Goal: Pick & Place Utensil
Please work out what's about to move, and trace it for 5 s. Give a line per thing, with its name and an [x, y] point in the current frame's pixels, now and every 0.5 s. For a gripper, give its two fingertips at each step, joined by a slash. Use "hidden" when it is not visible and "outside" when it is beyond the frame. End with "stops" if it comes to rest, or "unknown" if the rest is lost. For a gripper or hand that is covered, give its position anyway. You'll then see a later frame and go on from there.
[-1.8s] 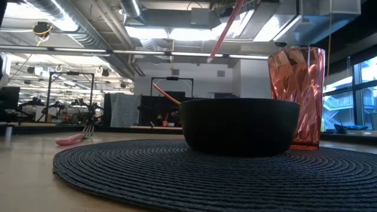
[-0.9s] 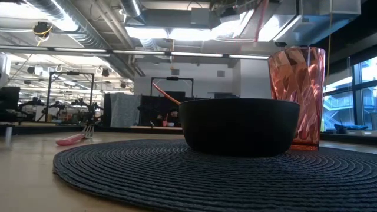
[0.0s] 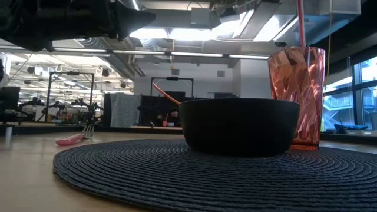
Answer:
pink straw: [302, 29] [293, 38] [293, 51] [291, 61] [285, 65] [278, 66] [279, 66] [282, 66] [285, 66] stops
robot's left gripper: [155, 16]/[155, 16] [155, 16]/[155, 16] [155, 17]/[155, 17] [155, 17]/[155, 17] [155, 17]/[155, 17] [155, 17]/[155, 17] [155, 17]/[155, 17] [155, 17]/[155, 17] [156, 19]/[156, 19] [156, 24]/[156, 24] [156, 27]/[156, 27]
robot's right gripper: outside outside outside [277, 11]/[277, 12] [267, 18]/[266, 18] [268, 5]/[261, 15] outside outside outside [321, 22]/[321, 22] [320, 37]/[320, 37]

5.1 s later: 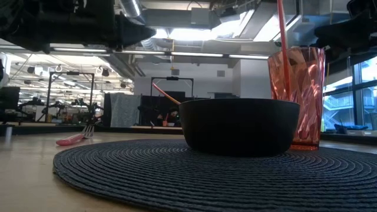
fork with pink handle: [76, 138] [76, 138] [76, 138] [76, 138] [76, 138] [76, 138] [76, 138] [76, 138] [73, 138] [69, 138] [102, 100]
robot's left gripper: [156, 32]/[156, 32] [156, 54]/[156, 54] [137, 8]/[137, 8] [135, 44]/[135, 44] [125, 42]/[125, 42] [104, 92]/[103, 93] [92, 114]/[77, 117] [85, 136]/[66, 139] [75, 147]/[66, 147] [74, 147]/[70, 148] [93, 127]/[90, 128]

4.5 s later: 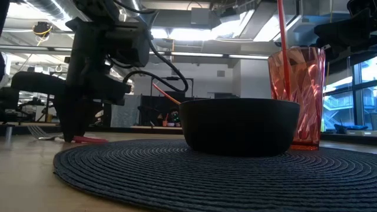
fork with pink handle: [69, 138] [102, 100] [135, 63] [178, 33] [258, 39] [295, 65] [288, 78] [271, 96] stops
robot's left gripper: [74, 147]/[70, 148] [93, 127]/[90, 128] [136, 77]/[135, 78] [186, 1]/[184, 1] [284, 11]/[281, 11] [288, 76]/[285, 77] [288, 83]/[283, 84] [285, 42]/[279, 42] outside outside outside
robot's right gripper: [320, 35]/[320, 35] [320, 35]/[320, 35] [320, 35]/[320, 35] [320, 34]/[320, 34] [321, 33]/[321, 34] [321, 33]/[321, 34] [321, 33]/[321, 34] [321, 33]/[321, 34] [328, 21]/[327, 21] [334, 7]/[334, 7] [334, 9]/[334, 9]

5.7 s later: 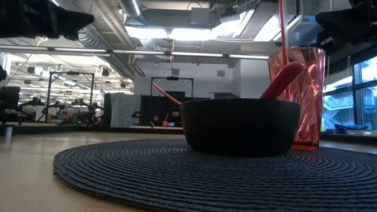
robot's left gripper: [94, 17]/[94, 17] [98, 46]/[98, 46] [101, 48]/[100, 48] stops
robot's right gripper: [322, 22]/[322, 22] [312, 37]/[312, 37] [309, 40]/[309, 40] [306, 42]/[305, 42] stops

